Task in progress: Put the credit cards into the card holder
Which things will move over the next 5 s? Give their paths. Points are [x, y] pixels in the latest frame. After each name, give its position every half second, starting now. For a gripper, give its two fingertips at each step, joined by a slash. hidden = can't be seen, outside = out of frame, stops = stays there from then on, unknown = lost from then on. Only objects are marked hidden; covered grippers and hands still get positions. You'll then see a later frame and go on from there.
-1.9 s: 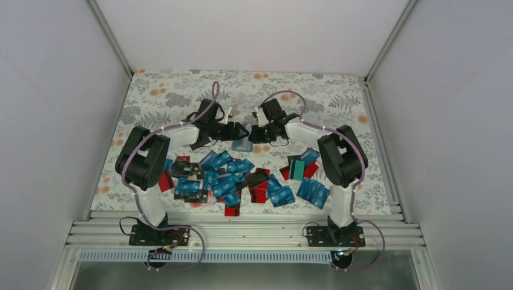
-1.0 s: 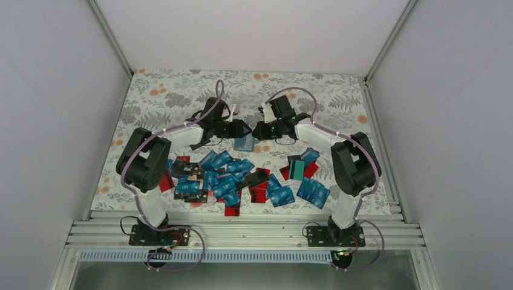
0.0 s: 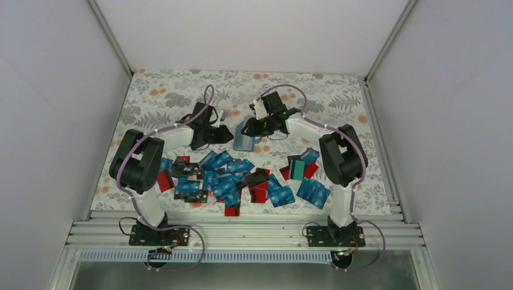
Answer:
robot's right gripper: [242, 132]/[246, 132] [243, 133]/[247, 133] [248, 138]/[251, 138] [249, 139]/[252, 139] [249, 138]/[255, 138] [259, 127]/[268, 126] [260, 135]/[266, 135] [261, 136]/[264, 136] [262, 137]/[263, 137] [256, 136]/[257, 136] [249, 137]/[250, 137]

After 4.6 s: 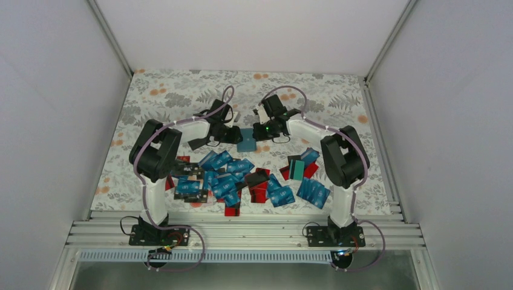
robot's right gripper: [253, 136]/[254, 136] [248, 139]/[249, 138] [247, 140]/[248, 140] [246, 140]/[247, 140] [246, 140]/[246, 140] [245, 142]/[246, 142] [243, 142]/[246, 143] [244, 141]/[249, 144] [245, 134]/[250, 136] [260, 144]/[262, 144] [259, 142]/[261, 142]

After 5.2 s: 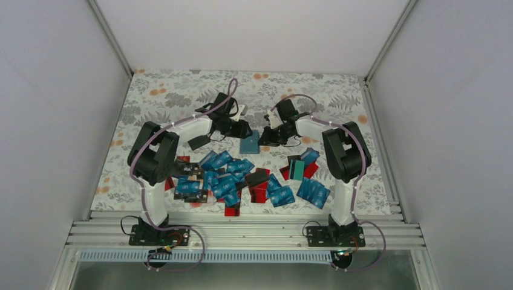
robot's left gripper: [244, 133]/[252, 134] [247, 138]/[249, 138] [247, 137]/[249, 137] [247, 137]/[249, 138] [247, 136]/[251, 137] [249, 136]/[254, 136] [253, 137]/[257, 137] [254, 136]/[258, 136] [255, 139]/[257, 139] stops

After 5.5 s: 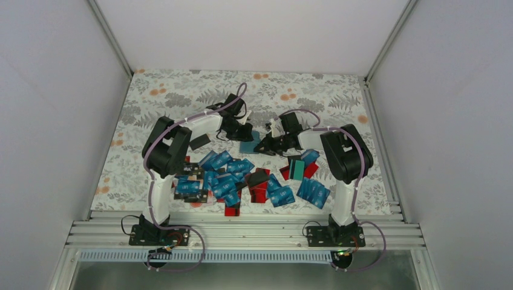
robot's right gripper: [255, 151]/[255, 151] [255, 151]/[255, 151] [254, 151]/[255, 151] [254, 151]/[255, 151] [254, 150]/[255, 151] [254, 149]/[255, 150] [256, 149]/[257, 149] [259, 147]/[260, 147] [248, 124]/[257, 125] [240, 130]/[247, 130] [246, 133]/[247, 133]

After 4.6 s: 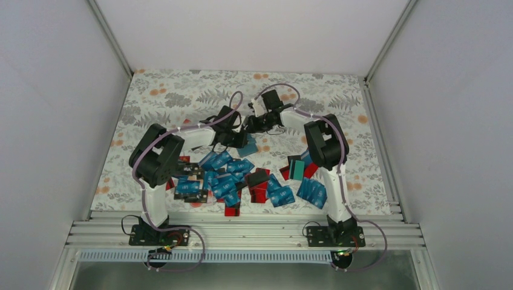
robot's right gripper: [242, 131]/[246, 131] [248, 134]/[248, 134] [254, 142]/[255, 142] [250, 141]/[251, 141] [243, 140]/[244, 140] stops

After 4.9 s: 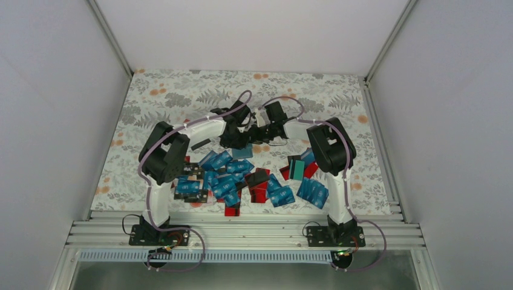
robot's left gripper: [242, 147]/[243, 147] [247, 143]/[247, 143] [242, 144]/[242, 144] [242, 143]/[243, 143] [244, 141]/[244, 141] [244, 141]/[244, 141] [241, 139]/[246, 141] [224, 119]/[246, 126] [178, 112]/[206, 116] [155, 122]/[182, 122] [148, 124]/[174, 123]
robot's right gripper: [242, 141]/[243, 141] [244, 138]/[244, 138] [244, 138]/[244, 138] [244, 138]/[245, 138] [246, 137]/[246, 137] [252, 137]/[253, 137] [255, 138]/[256, 138] [260, 109]/[279, 108] [299, 97]/[325, 102] [315, 122]/[341, 126] [324, 121]/[348, 125]

